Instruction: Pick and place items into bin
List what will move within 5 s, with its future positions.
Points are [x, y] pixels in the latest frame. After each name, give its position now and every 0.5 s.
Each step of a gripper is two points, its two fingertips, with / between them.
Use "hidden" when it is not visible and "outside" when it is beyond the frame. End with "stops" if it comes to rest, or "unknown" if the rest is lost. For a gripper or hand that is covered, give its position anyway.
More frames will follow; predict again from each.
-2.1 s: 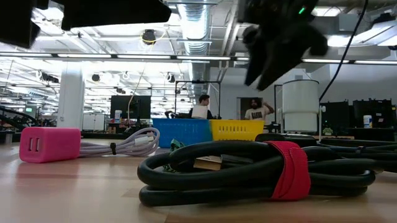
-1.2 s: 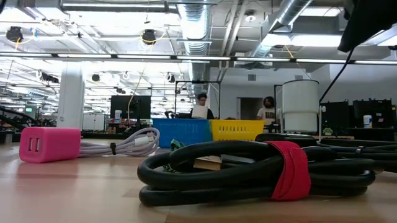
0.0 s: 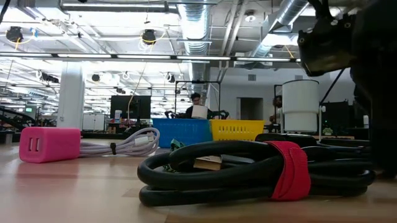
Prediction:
thin black cable bundle: [361, 155] [330, 121] [248, 71] hidden hidden hidden hidden hidden hidden hidden hidden
robot's left gripper: outside outside outside outside outside/[138, 0] outside [128, 4]/outside [116, 35]/[110, 24] [123, 81]/[121, 74] [117, 143]/[113, 141] [126, 149]/[122, 148]
robot's right gripper: [381, 195]/[378, 186] [317, 115]/[317, 115] [247, 76]/[248, 76] [220, 88]/[221, 88] [204, 97]/[207, 97] [208, 89]/[214, 91] [229, 57]/[230, 63] [282, 47]/[276, 53] [306, 38]/[296, 44] [315, 33]/[305, 39] [314, 32]/[304, 38]

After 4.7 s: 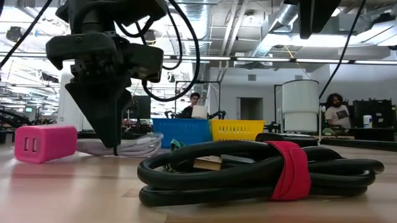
white cable bundle: [118, 146] [122, 145] [125, 144] [129, 143] [148, 113] [166, 83] [181, 65] [189, 64] [195, 61] [198, 59] hidden
robot's left gripper: [119, 149]/[115, 147] [123, 150]/[119, 150] [122, 150]/[116, 151] [129, 146]/[129, 146] [155, 79]/[155, 79] [173, 51]/[173, 51] [180, 68]/[180, 68] [187, 66]/[187, 66] [193, 63]/[192, 63] [197, 59]/[197, 60] [195, 60]/[195, 61]
robot's right gripper: [315, 33]/[305, 39] [313, 32]/[304, 38] [308, 30]/[299, 37] [313, 31]/[304, 38] [333, 32]/[322, 37] [358, 26]/[343, 31] [366, 22]/[352, 28] [351, 26]/[341, 31] [352, 25]/[342, 31] [352, 25]/[343, 31] [349, 24]/[340, 30]

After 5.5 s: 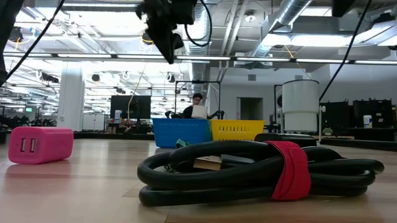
thick black cable with red strap: [258, 173] [258, 173] [258, 173] [257, 174] [254, 177] [226, 168] [241, 72] [213, 40] [209, 81] hidden hidden
robot's left gripper: [171, 64]/[169, 61] [173, 9]/[169, 1] outside outside outside outside outside outside outside stops
robot's right gripper: outside/[338, 15] [314, 7]/[294, 28] [298, 49]/[271, 71] [290, 143]/[256, 148] [306, 137]/[263, 146] [298, 202]/[264, 206] [252, 82]/[248, 85] [214, 44]/[214, 45] [210, 82]/[211, 82] [211, 103]/[212, 103] [211, 102]/[213, 102]

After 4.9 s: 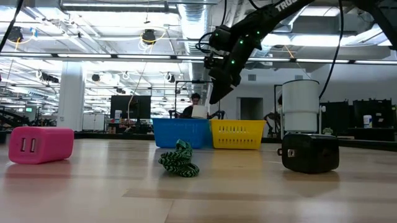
robot's left gripper: outside outside [157, 16]/[148, 18] [167, 48]/[159, 49] [177, 94]/[170, 95] [184, 103]/[168, 108] [193, 117]/[168, 128] [197, 122]/[171, 133] [199, 126]/[174, 137] [200, 158]/[172, 165] [176, 166]/[171, 166]
robot's right gripper: [211, 102]/[213, 102] [227, 91]/[228, 92] [291, 68]/[284, 72] [330, 36]/[314, 42] [369, 4]/[352, 12] outside/[382, 14] outside/[385, 16] stops

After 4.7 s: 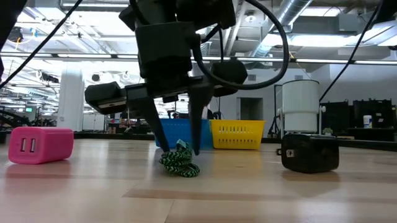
green braided cable: [180, 160] [182, 159] [170, 151] [175, 104] [187, 64] [195, 60] hidden hidden hidden hidden hidden
robot's left gripper: [191, 161]/[168, 166] [173, 166]/[172, 167] [159, 151]/[159, 151] [165, 88]/[165, 88] [183, 44]/[183, 44] [189, 65]/[189, 65] [195, 78]/[194, 79] [198, 80]/[196, 81] [186, 70]/[185, 71] [189, 25]/[189, 23] [194, 5]/[195, 4]
robot's right gripper: outside/[385, 17] outside/[385, 17] outside/[384, 17] outside/[383, 34] outside/[383, 37] [356, 37]/[354, 43] [324, 43]/[329, 49] [323, 41]/[328, 48] [322, 39]/[325, 47] [307, 36]/[303, 44] [317, 103]/[304, 98]

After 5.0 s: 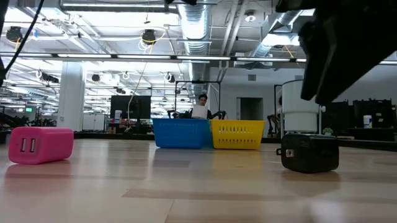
robot's left gripper: [194, 5]/[195, 4] outside outside outside outside outside outside outside stops
robot's right gripper: [317, 103]/[304, 98] [316, 68]/[292, 72] [343, 74]/[302, 78] [336, 74]/[295, 78] [348, 123]/[302, 121] [337, 130]/[288, 130] [327, 132]/[279, 132] [330, 130]/[282, 133] [332, 130]/[284, 134] [341, 148]/[293, 148] [334, 159]/[295, 157]

